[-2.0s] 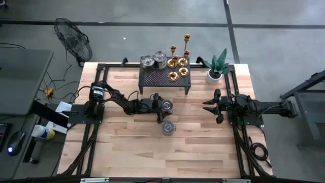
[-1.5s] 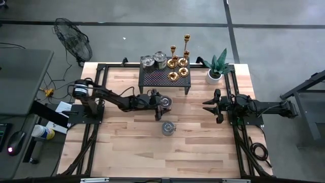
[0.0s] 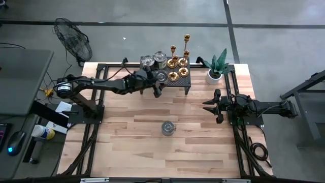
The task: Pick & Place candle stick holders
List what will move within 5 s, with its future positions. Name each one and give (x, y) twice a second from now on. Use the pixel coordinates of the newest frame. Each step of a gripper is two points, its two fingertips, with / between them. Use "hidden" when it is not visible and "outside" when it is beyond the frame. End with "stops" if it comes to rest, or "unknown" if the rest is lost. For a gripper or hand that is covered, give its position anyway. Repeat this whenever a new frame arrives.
robot's left gripper: (163, 73)/(168, 83) (164, 72)/(167, 84) (164, 70)/(167, 81) (162, 67)/(167, 78) (162, 68)/(167, 78) (162, 67)/(167, 78) (162, 65)/(167, 76) (162, 64)/(168, 75) (163, 62)/(169, 73) (163, 60)/(168, 72) (161, 58)/(168, 70)

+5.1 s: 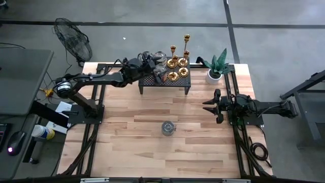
robot's left gripper: (161, 57)/(167, 69) (157, 58)/(163, 71) (159, 72)/(162, 87) (159, 93)/(160, 108) (156, 110)/(154, 124) (150, 114)/(148, 128) (155, 116)/(153, 129) (157, 118)/(156, 131) (162, 122)/(159, 135) (167, 124)/(164, 137) (171, 124)/(169, 137)

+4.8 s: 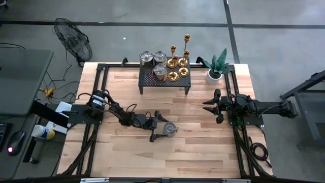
clear glass candle holder: (170, 129) (170, 131) (170, 131) (171, 131) (171, 130) (171, 123) (169, 115) (165, 106) (156, 97) (148, 88) (145, 80)
robot's left gripper: (169, 123)/(167, 136) (175, 126)/(173, 139) (177, 127)/(174, 140) (176, 127)/(175, 139) (176, 127)/(175, 139) (177, 120)/(176, 131) (175, 111)/(175, 123) (169, 98)/(171, 110) (161, 92)/(165, 104) (149, 80)/(154, 91) (148, 74)/(152, 85)

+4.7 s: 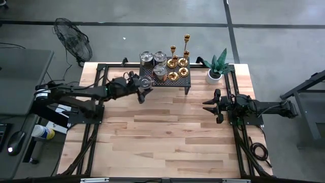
clear glass candle holder: (146, 84) (144, 78) (143, 74) (143, 74) (142, 72) (143, 72) (145, 73) stops
robot's left gripper: (148, 77)/(153, 88) (147, 72)/(151, 83) (145, 68)/(149, 79) (145, 68)/(149, 78) (142, 65)/(147, 76) (145, 65)/(150, 76) (147, 66)/(151, 76) stops

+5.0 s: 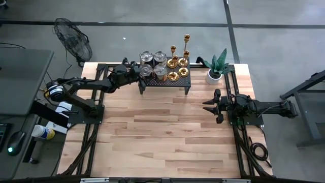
robot's left gripper: (149, 66)/(154, 76) (149, 67)/(154, 76) (148, 66)/(154, 77) (148, 65)/(154, 76) (149, 63)/(155, 74) (149, 62)/(155, 73) (148, 60)/(154, 71) (146, 59)/(152, 70) (143, 58)/(147, 71) (136, 75)/(139, 89) (130, 88)/(130, 100)

